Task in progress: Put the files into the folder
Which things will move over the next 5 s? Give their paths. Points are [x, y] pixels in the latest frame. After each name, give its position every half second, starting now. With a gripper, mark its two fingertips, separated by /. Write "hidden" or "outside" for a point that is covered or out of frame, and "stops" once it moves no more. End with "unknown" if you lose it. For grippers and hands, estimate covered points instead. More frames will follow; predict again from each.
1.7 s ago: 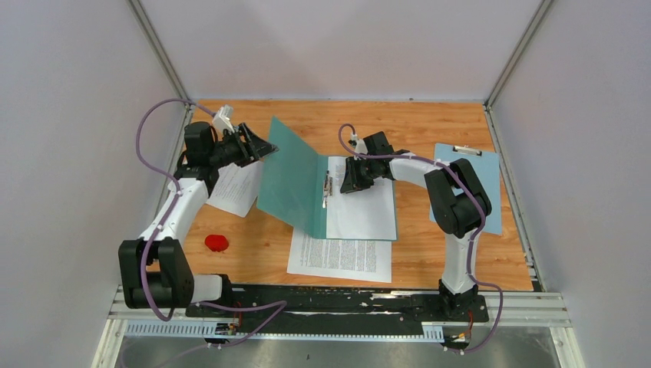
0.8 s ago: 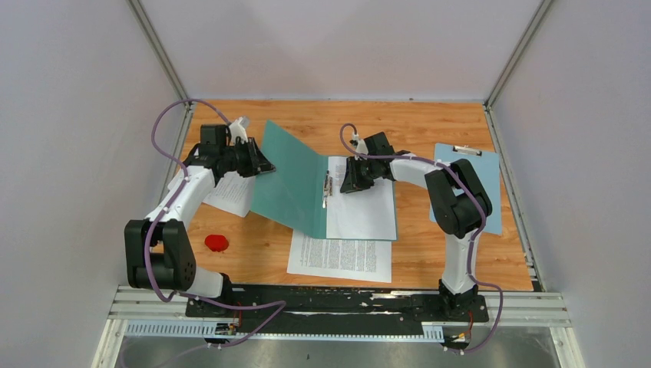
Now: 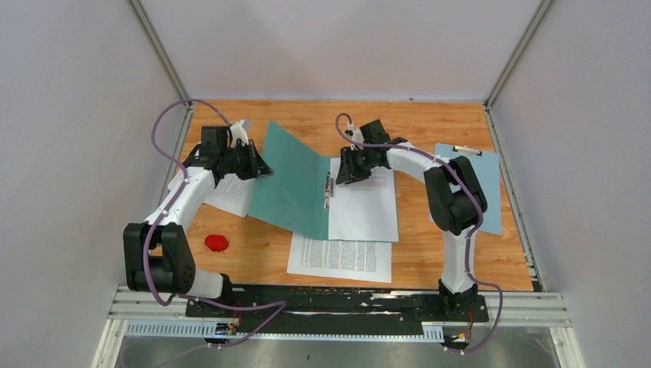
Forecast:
robot's right gripper: [338, 182]/[345, 182] [328, 174]/[337, 173] [323, 170]/[331, 169] [320, 172]/[327, 171] [316, 179]/[322, 178] [321, 184]/[326, 182] [319, 190]/[325, 189] [320, 192]/[324, 191] [320, 194]/[323, 193] [323, 200]/[324, 199] [323, 201]/[325, 200]

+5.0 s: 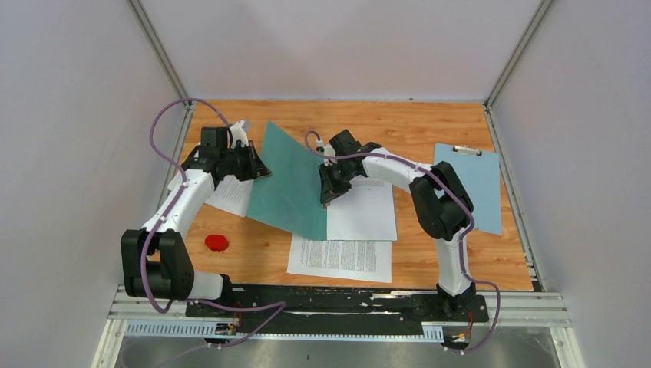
robot's right gripper: [324, 201]/[326, 200] [327, 201]/[329, 201] [334, 204]/[336, 203] [329, 200]/[331, 199] [366, 179]/[377, 178] [386, 188]/[397, 188] [386, 189]/[392, 189] [385, 190]/[391, 190] [383, 194]/[389, 194] [375, 191]/[381, 191] [368, 192]/[374, 191]

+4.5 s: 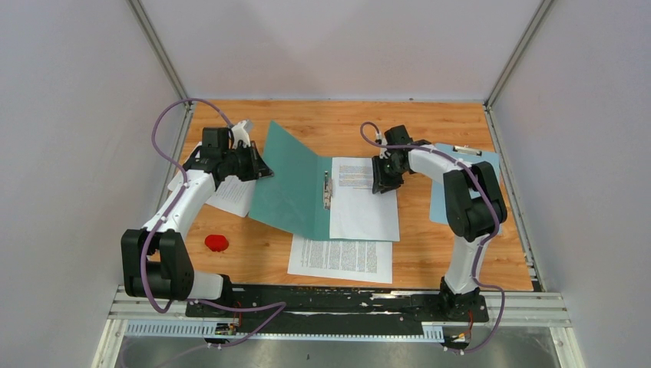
robot's right gripper: [374, 192]/[380, 191] [368, 192]/[374, 191] [353, 179]/[360, 179] [327, 164]/[332, 164] [323, 168]/[328, 168] [323, 172]/[327, 172] [321, 186]/[325, 185] [323, 191]/[329, 190] [322, 189]/[327, 191] [319, 192]/[324, 194] [321, 197]/[326, 199]

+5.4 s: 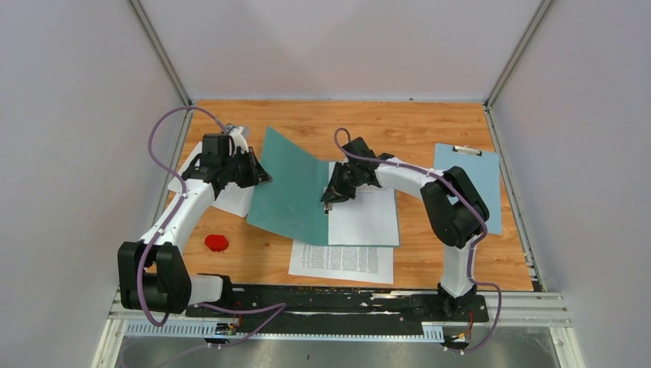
robot's right gripper: [323, 200]/[325, 201] [323, 202]/[325, 203] [324, 204]/[326, 205] [327, 207]/[329, 208] [329, 209]/[330, 209] [328, 211]/[329, 211] [324, 210]/[325, 211] [323, 210]/[324, 210] [321, 209]/[324, 210] [320, 206]/[335, 208] [382, 173]/[402, 178]

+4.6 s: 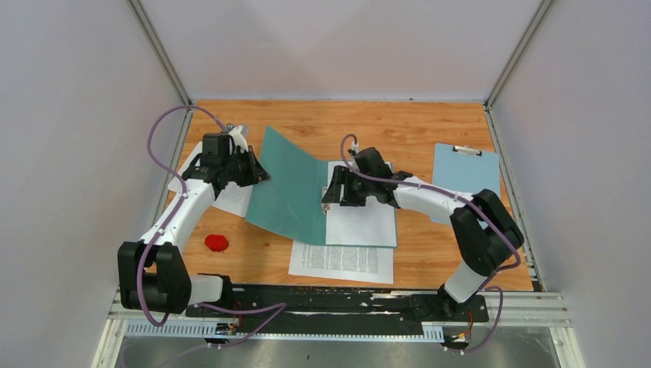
green folder: [321, 196] [321, 196] [315, 187] [308, 179] [307, 179] [308, 184] [309, 189] stops
white printed sheet: [343, 246] [343, 246] [340, 242] [335, 237] [337, 231] [344, 223] [351, 215] [355, 210] stops
robot's left gripper: [270, 177]/[270, 177] [270, 177]/[270, 177] [267, 172]/[267, 172] [263, 157]/[263, 157] [262, 155]/[262, 155] [261, 158]/[261, 158] [261, 172]/[261, 172] stops
robot's right gripper: [325, 200]/[341, 202] [392, 174]/[411, 180] [372, 213]/[390, 216] [357, 244]/[376, 243] [368, 236]/[387, 235] [380, 208]/[398, 208] [377, 169]/[397, 168] [384, 192]/[407, 199] [394, 195]/[417, 203] [383, 189]/[404, 197] [366, 179]/[378, 188]

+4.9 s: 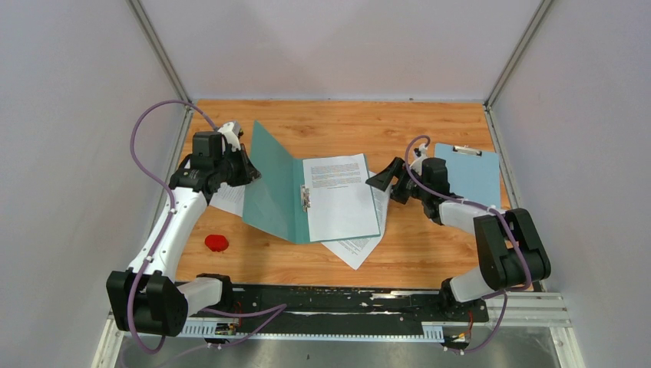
green folder: [309, 193] [309, 193] [310, 194] [314, 198] [326, 204] [327, 205] stops
white printed sheet: [351, 209] [352, 209] [361, 206] [417, 168] [399, 166] [356, 192] [359, 195] [354, 197] [347, 199] [341, 204] [340, 207]
robot's left gripper: [260, 174]/[260, 174] [260, 175]/[260, 175] [260, 176]/[260, 176] [269, 178]/[269, 178] [280, 182]/[280, 182] [278, 185]/[288, 182] [280, 187]/[288, 185] stops
robot's right gripper: [367, 180]/[380, 190] [374, 190]/[388, 198] [396, 198]/[397, 198] [434, 154]/[435, 154] [395, 151]/[395, 150] [378, 170]/[378, 170] [378, 172]/[379, 172] [373, 174]/[374, 174] [367, 177]/[367, 177] [361, 178]/[362, 178] [361, 180]/[362, 180]

